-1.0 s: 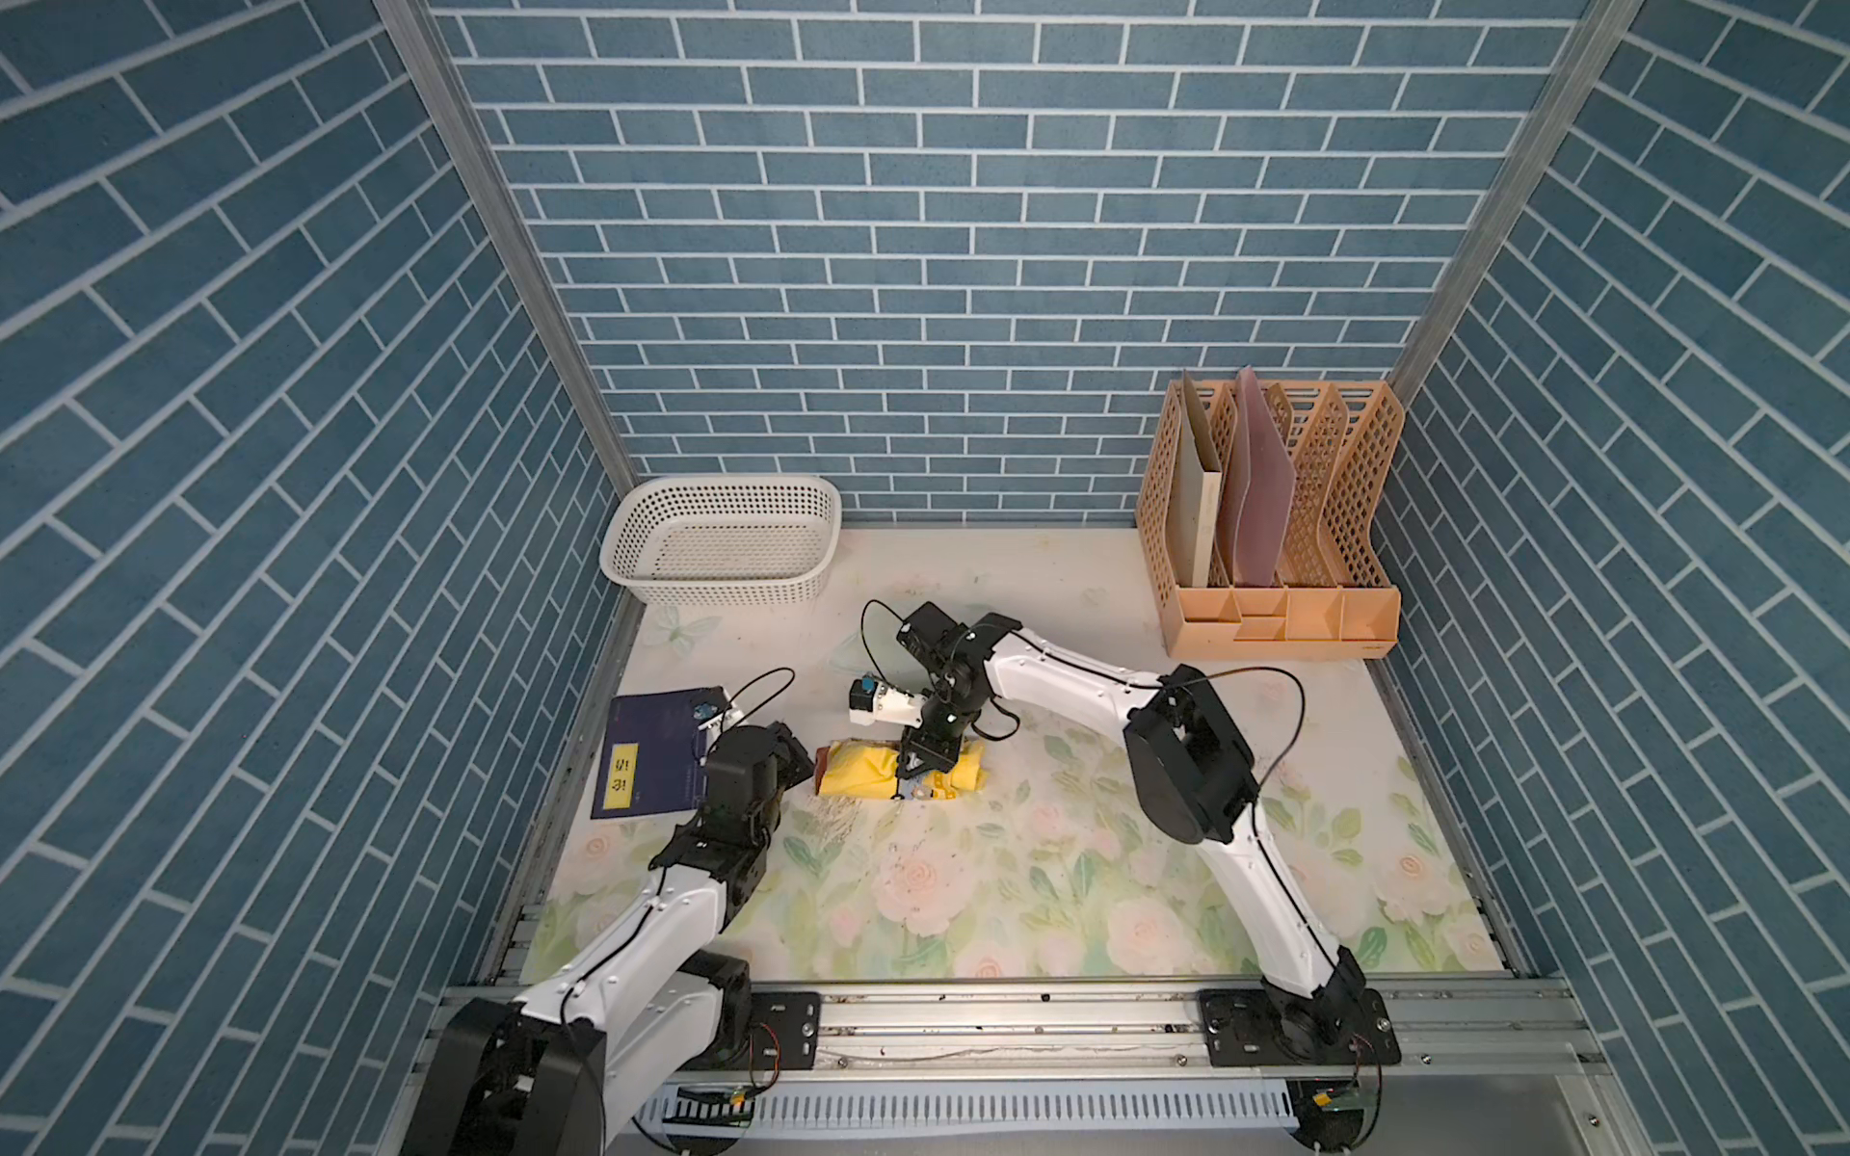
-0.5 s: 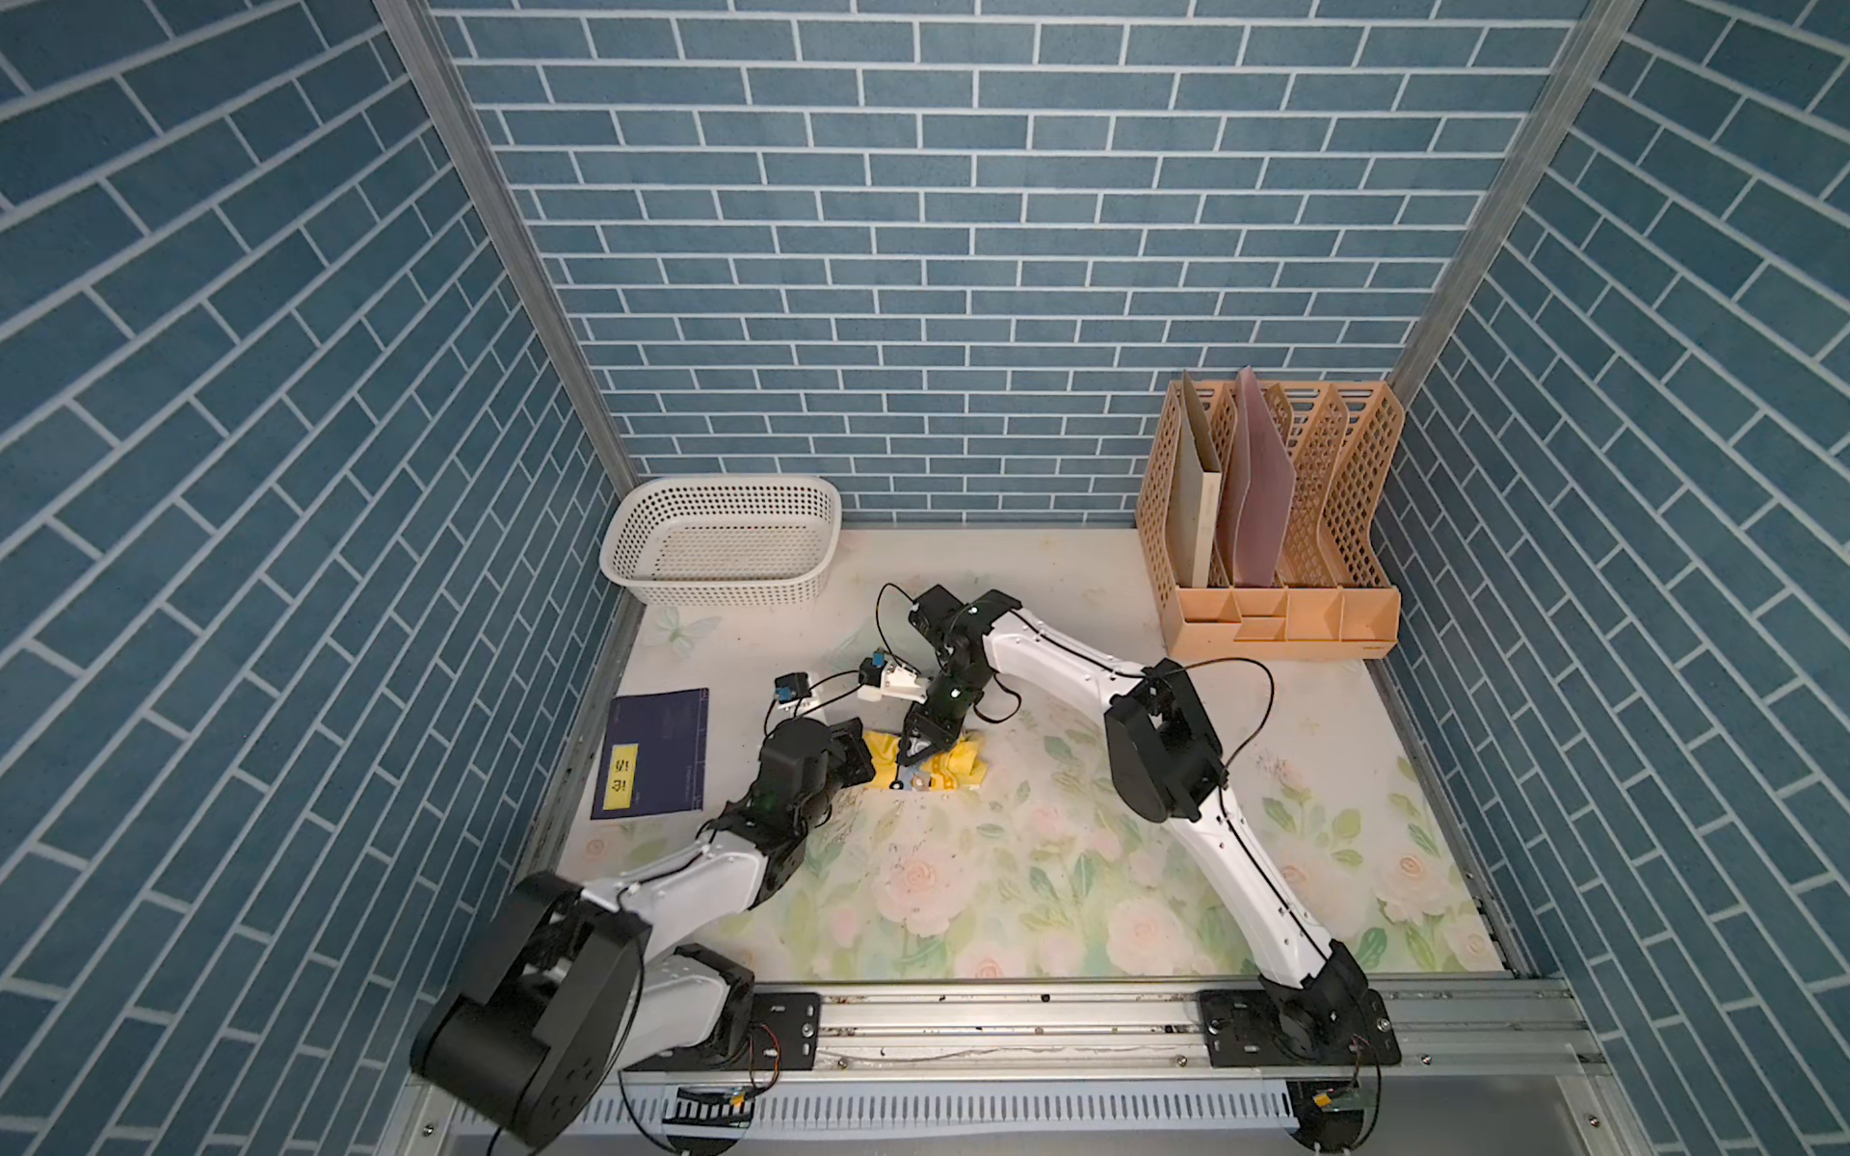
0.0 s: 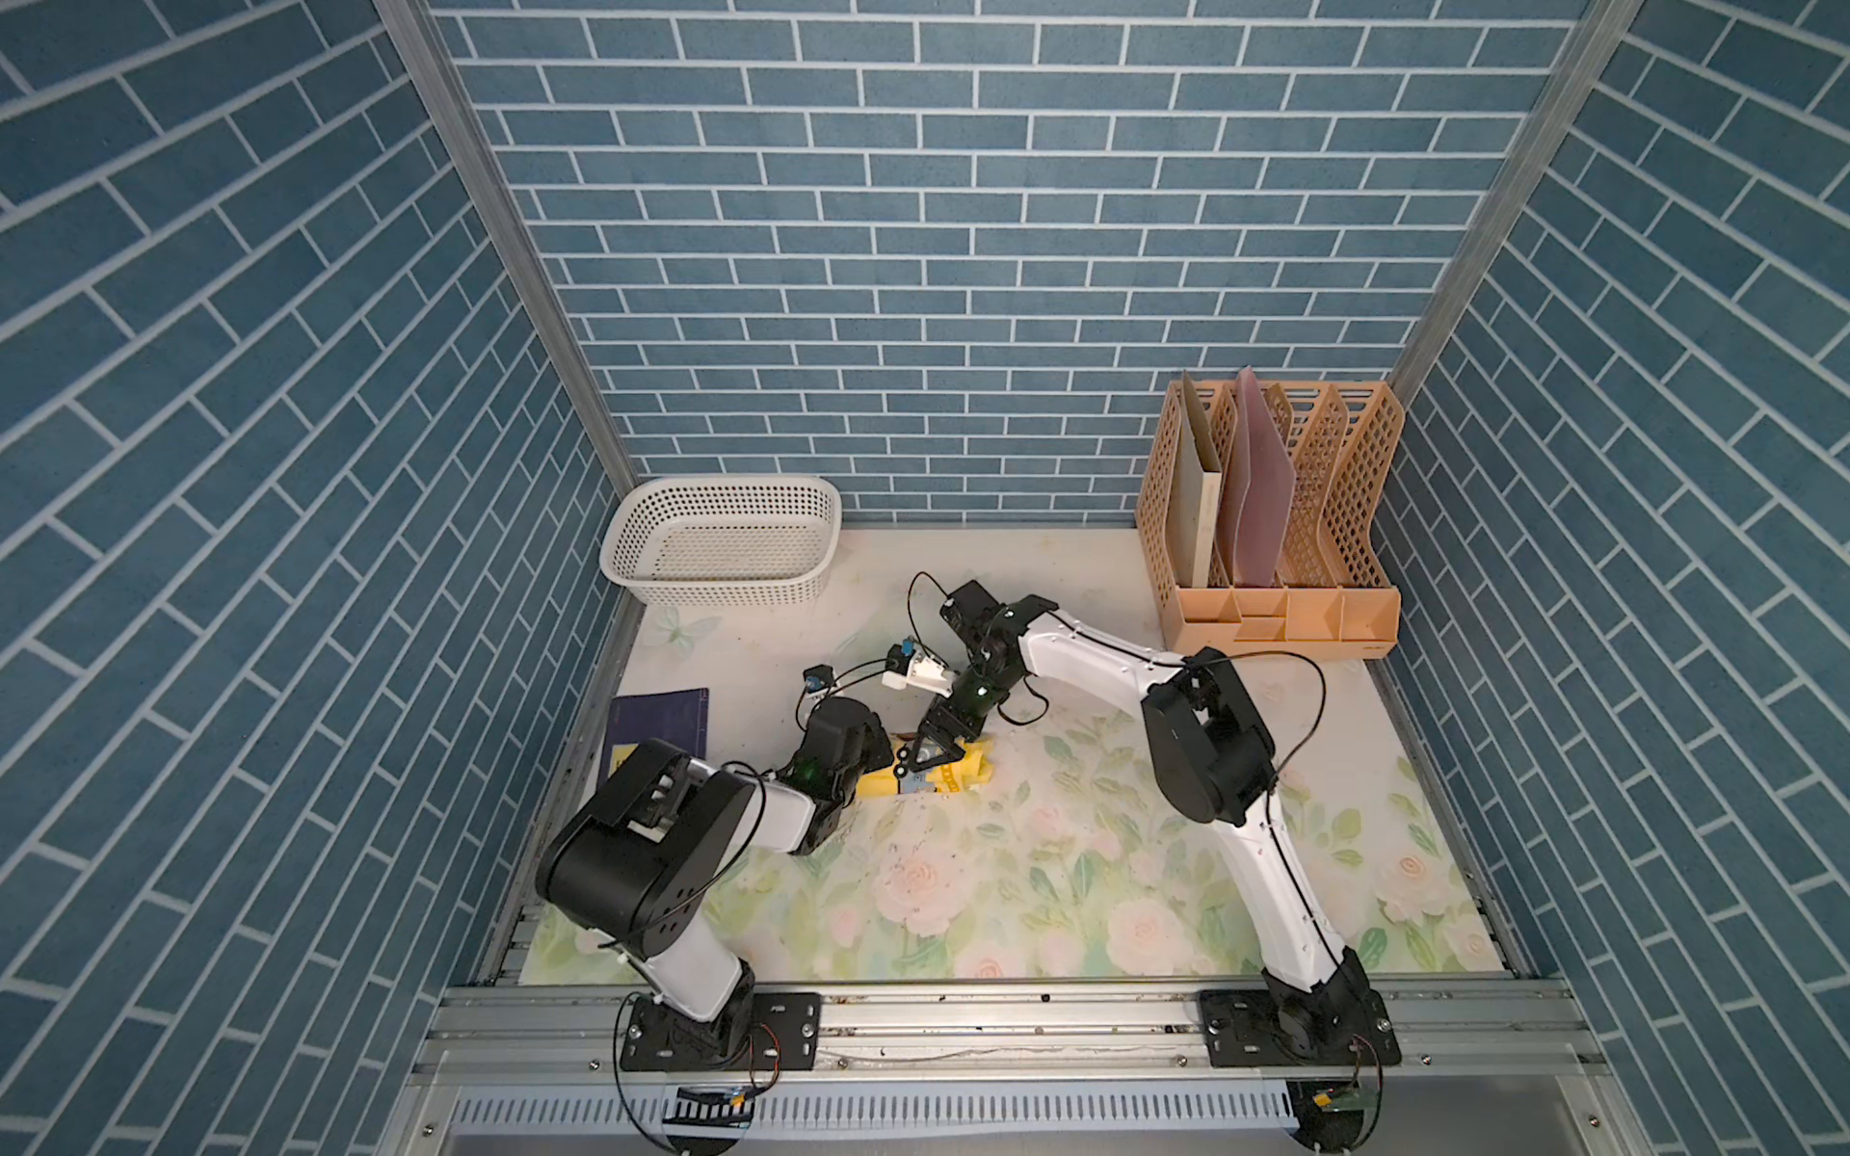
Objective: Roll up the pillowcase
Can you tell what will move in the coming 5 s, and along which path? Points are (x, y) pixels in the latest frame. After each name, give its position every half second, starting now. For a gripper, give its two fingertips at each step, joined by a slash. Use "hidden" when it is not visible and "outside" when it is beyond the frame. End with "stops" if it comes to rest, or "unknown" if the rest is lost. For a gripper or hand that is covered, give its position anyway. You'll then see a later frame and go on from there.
yellow pillowcase: (911, 766) (914, 766) (908, 766) (911, 754) (911, 751) (914, 751) (925, 737) (919, 722) (910, 554) (766, 492) (734, 526)
robot's left gripper: (869, 722)/(870, 721) (864, 706)/(864, 705) (860, 702)/(861, 702) (835, 681)/(837, 680) (847, 794)/(879, 760) (879, 795)/(909, 751) (904, 748)/(919, 721) (905, 717)/(908, 713) (919, 554)/(921, 551) (735, 464)/(736, 460) (724, 530)/(727, 499)
robot's right gripper: (912, 768)/(928, 734) (948, 754)/(960, 717) (917, 749)/(917, 747) (922, 729)/(922, 727) (924, 728)/(924, 727) (925, 728)/(925, 727) (934, 728)/(935, 727) (964, 717)/(964, 716) (1047, 616)/(1048, 615) stops

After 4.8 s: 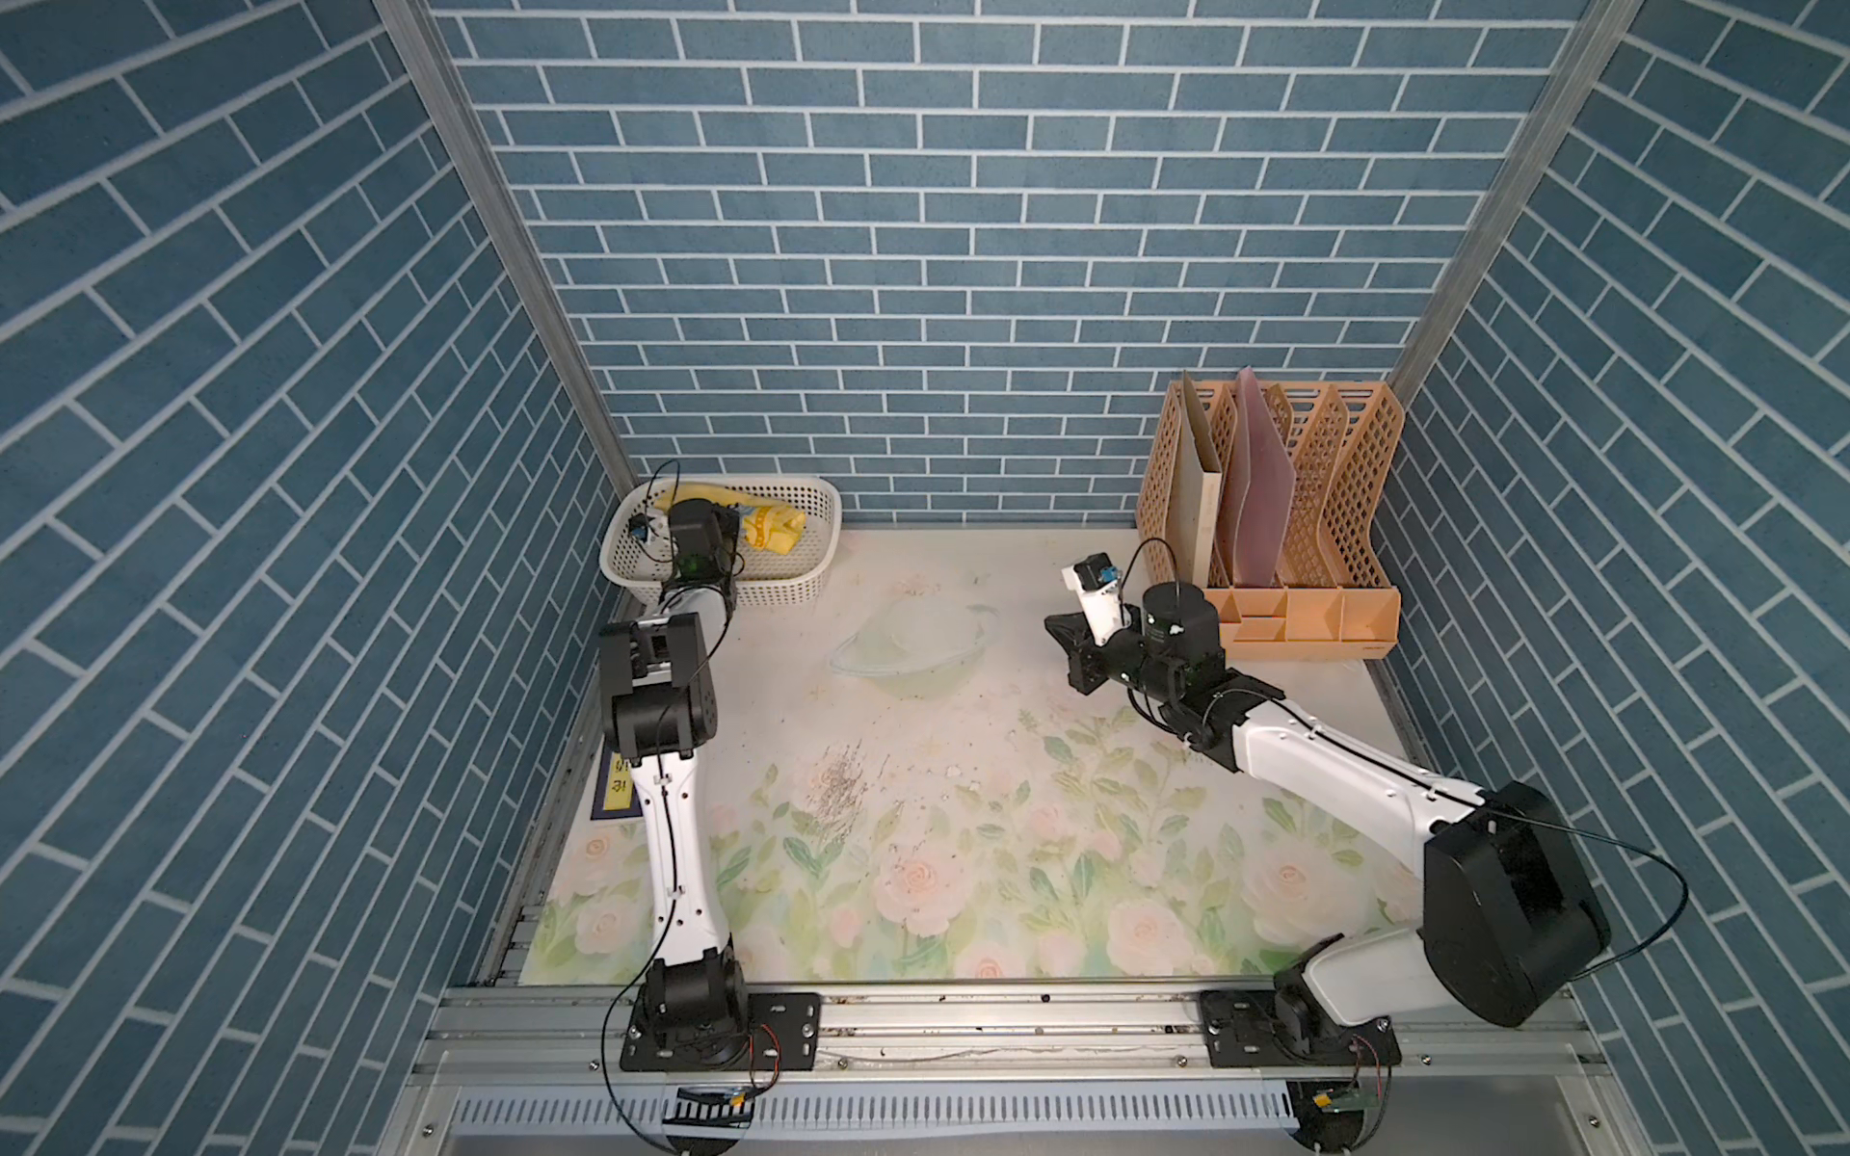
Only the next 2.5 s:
robot's left gripper: (718, 507)/(718, 503) (714, 523)/(718, 464) (691, 685)/(757, 644) (680, 707)/(755, 684) (692, 682)/(766, 665) (693, 686)/(768, 670)
robot's right gripper: (1049, 621)/(1050, 620) (1049, 603)/(1068, 591) (1171, 641)/(1222, 637) (1206, 676)/(1261, 675) (1208, 692)/(1267, 687) (1216, 678)/(1291, 677)

